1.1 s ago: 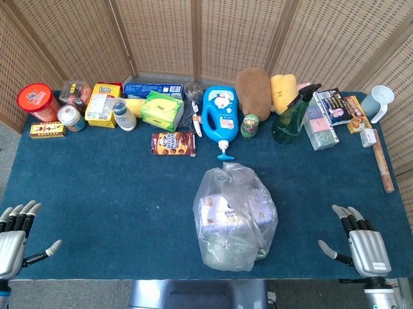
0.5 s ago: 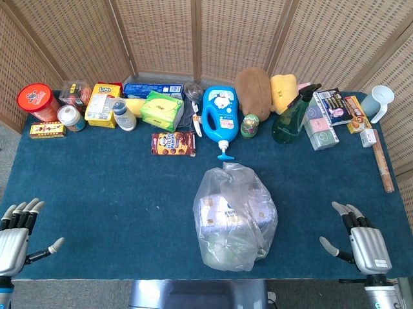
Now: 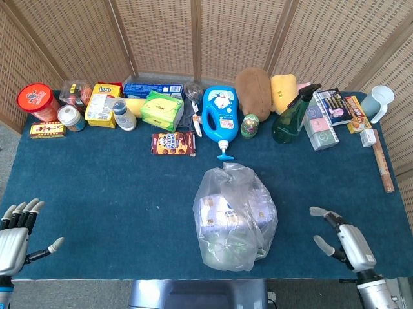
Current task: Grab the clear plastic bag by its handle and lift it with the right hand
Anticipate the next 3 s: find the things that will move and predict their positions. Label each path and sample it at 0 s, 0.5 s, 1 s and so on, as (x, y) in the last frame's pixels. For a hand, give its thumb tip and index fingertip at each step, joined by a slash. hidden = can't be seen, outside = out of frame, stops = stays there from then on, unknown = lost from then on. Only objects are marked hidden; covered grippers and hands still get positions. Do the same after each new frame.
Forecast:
clear plastic bag with items inside: (236, 218) (236, 218) (236, 218) (235, 218) (235, 216) (235, 207) (243, 197)
right robot hand: (315, 237)/(310, 212) (288, 240)/(272, 216) (261, 243)/(249, 218) (249, 237)/(232, 218) (272, 209)/(223, 207) (295, 170)/(246, 175) (293, 156)/(268, 157)

